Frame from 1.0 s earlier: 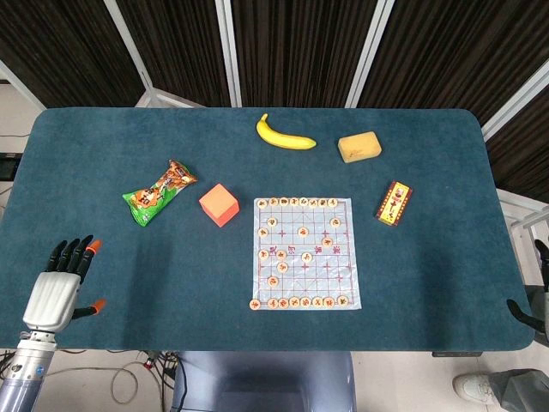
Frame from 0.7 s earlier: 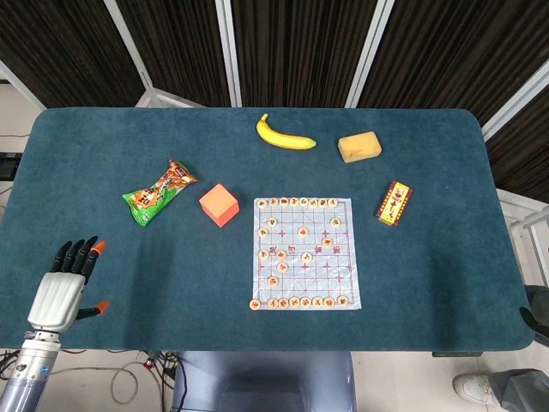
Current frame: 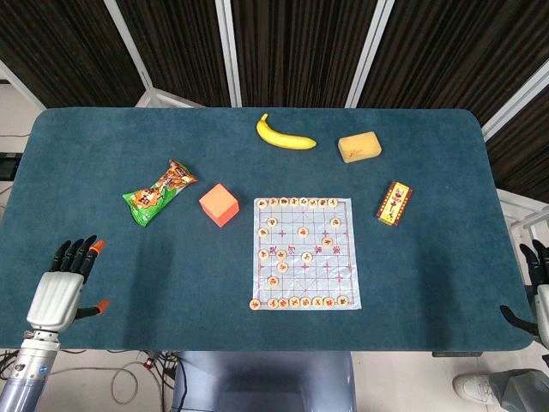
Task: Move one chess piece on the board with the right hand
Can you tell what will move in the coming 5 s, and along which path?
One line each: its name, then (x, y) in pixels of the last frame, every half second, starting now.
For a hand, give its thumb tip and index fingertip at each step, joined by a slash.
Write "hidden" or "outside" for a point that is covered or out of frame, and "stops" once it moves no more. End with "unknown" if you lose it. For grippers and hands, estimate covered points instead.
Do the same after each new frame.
right robot hand: (502, 307)/(522, 245) (440, 266)/(441, 203) (366, 250)/(355, 192) (336, 264)/(329, 238) (320, 269)/(317, 249) (316, 268)/(313, 249) (313, 267)/(311, 249) (310, 265)/(308, 250) (308, 265)/(306, 250) (305, 265)/(305, 252) (307, 257)/(306, 244)

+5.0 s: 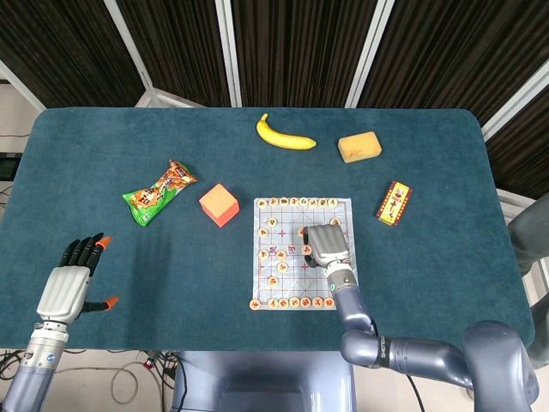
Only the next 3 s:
right robot hand: (307, 257)/(306, 244) (307, 250)/(306, 237) (306, 249)/(306, 236) (305, 249)/(304, 233) (307, 248)/(304, 222) (351, 249)/(349, 204) (412, 256)/(416, 198)

